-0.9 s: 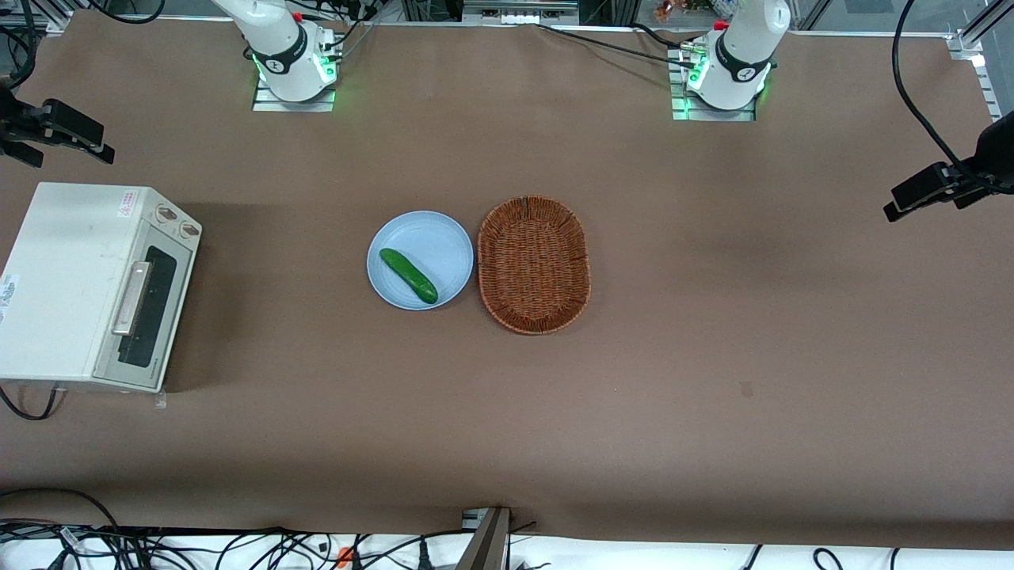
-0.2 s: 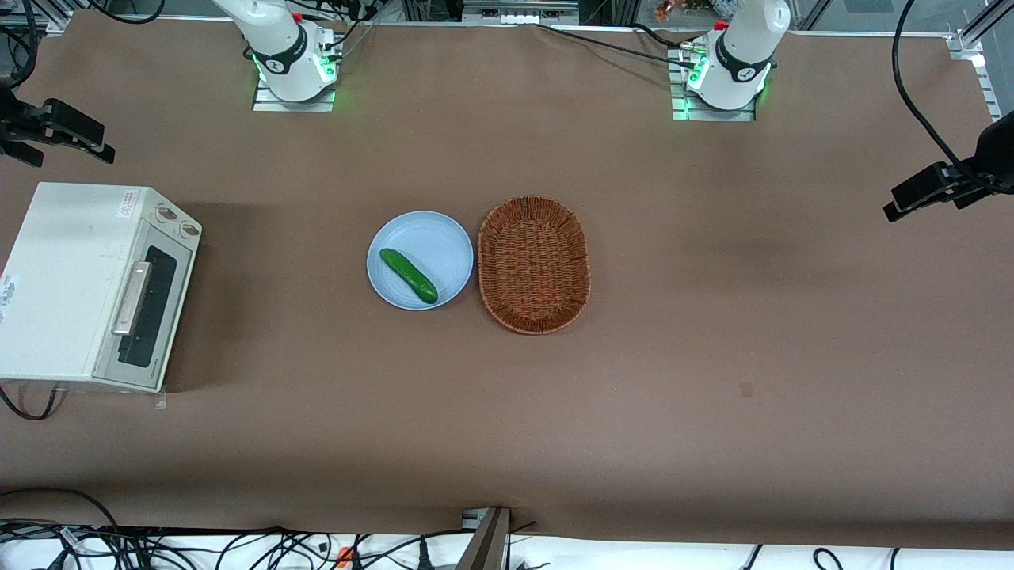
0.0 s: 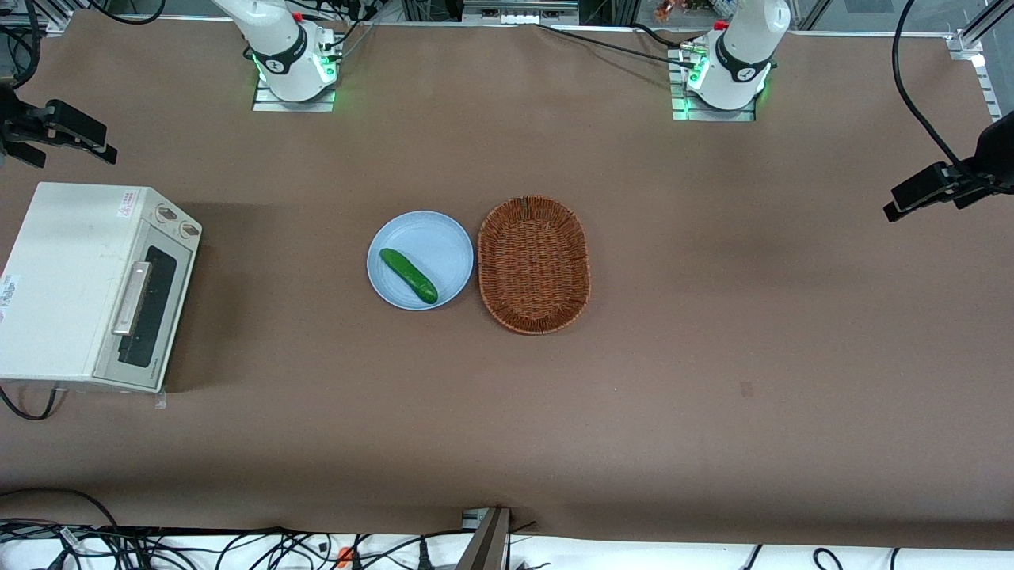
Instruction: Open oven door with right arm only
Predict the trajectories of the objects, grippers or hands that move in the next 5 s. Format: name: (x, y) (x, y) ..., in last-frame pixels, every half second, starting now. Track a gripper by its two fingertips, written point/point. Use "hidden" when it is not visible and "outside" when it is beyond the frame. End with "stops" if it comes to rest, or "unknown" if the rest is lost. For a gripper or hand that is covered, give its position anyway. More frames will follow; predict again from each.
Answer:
gripper: (47, 163)/(112, 159) (55, 165)/(120, 162) (57, 166)/(123, 162) (62, 167)/(130, 164) (112, 213)/(170, 207) (158, 264)/(164, 263) (153, 282)/(153, 282) (135, 287)/(136, 287) (126, 288)/(127, 287) (128, 291)/(128, 291) (138, 293)/(138, 293)

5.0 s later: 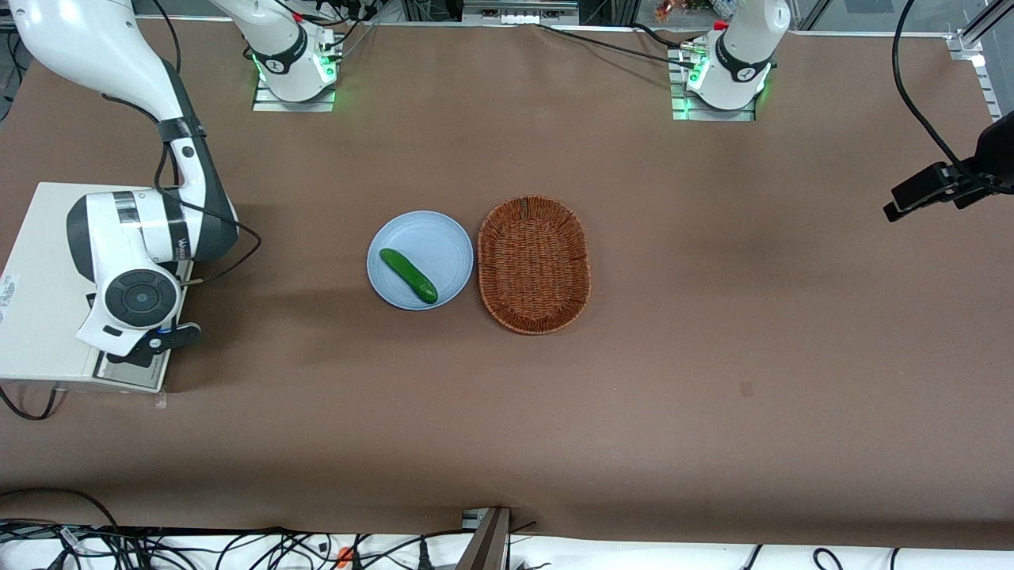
toaster oven door: (147, 309) (167, 311) (186, 314) (200, 317) (209, 320) stops
gripper: (136, 292)/(137, 292) (155, 296)/(156, 296) (207, 309)/(207, 308) (251, 324)/(251, 324) (257, 326)/(258, 326) (266, 317)/(266, 317) (278, 315)/(278, 315) (248, 315)/(248, 315) (169, 265)/(177, 264) (86, 204)/(140, 203) (33, 164)/(98, 166)

